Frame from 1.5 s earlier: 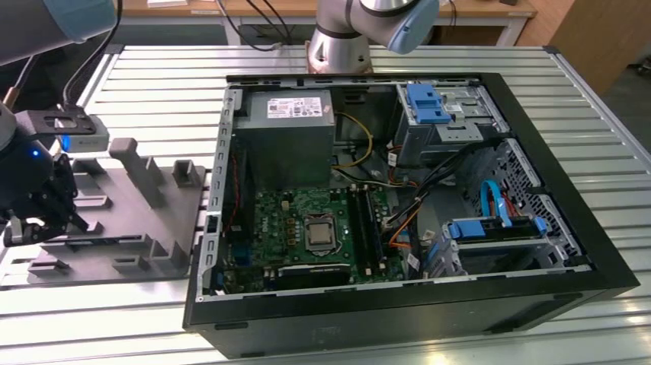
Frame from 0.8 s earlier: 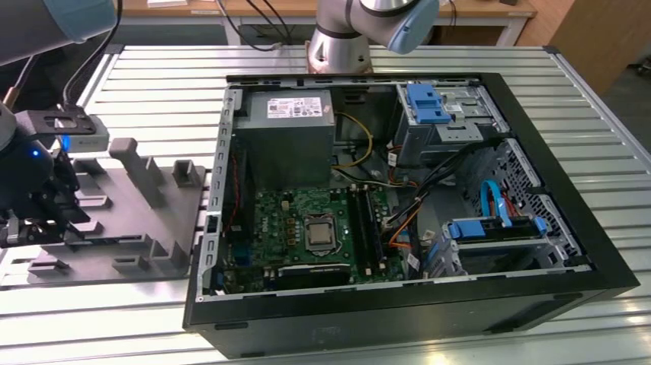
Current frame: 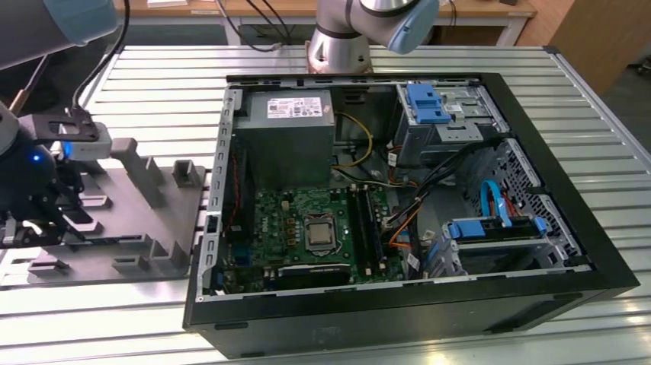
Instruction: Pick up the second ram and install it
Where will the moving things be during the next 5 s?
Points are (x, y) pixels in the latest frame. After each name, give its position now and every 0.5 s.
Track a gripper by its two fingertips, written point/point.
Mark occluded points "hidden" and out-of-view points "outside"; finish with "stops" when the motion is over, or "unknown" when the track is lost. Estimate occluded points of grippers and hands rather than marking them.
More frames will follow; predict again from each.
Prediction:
gripper: (87, 232)/(80, 249) (90, 233)/(84, 250) (94, 234)/(88, 251) (97, 237)/(92, 254) (99, 240)/(95, 257) (102, 243)/(98, 259) (103, 244)/(99, 260) (102, 246)/(100, 258) stops

